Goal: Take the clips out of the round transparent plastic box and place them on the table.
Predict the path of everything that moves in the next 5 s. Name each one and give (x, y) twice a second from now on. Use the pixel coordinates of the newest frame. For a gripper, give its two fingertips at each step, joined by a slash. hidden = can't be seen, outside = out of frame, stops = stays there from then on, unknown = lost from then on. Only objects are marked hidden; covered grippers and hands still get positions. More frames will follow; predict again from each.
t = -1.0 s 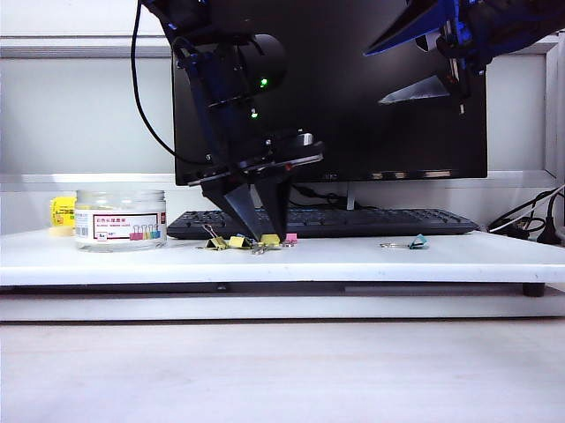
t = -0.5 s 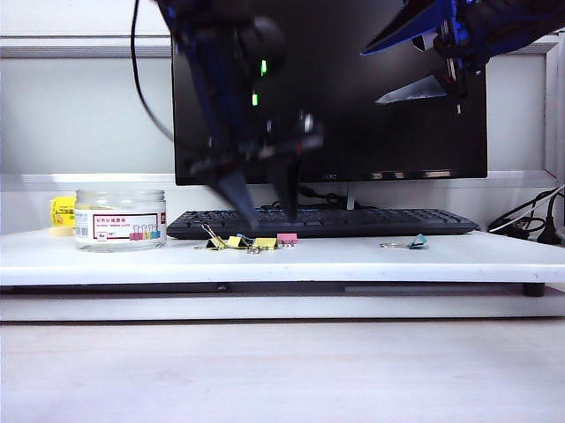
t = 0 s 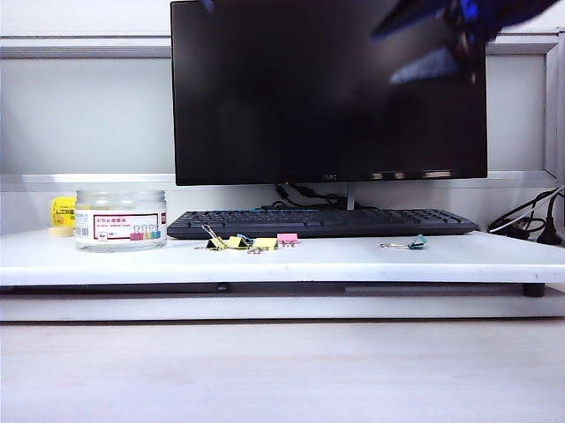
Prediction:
robot's left gripper: (208, 3)/outside outside outside outside outside outside outside outside outside outside outside
robot's right gripper: (370, 43)/(388, 82) outside outside outside outside outside outside outside outside outside outside

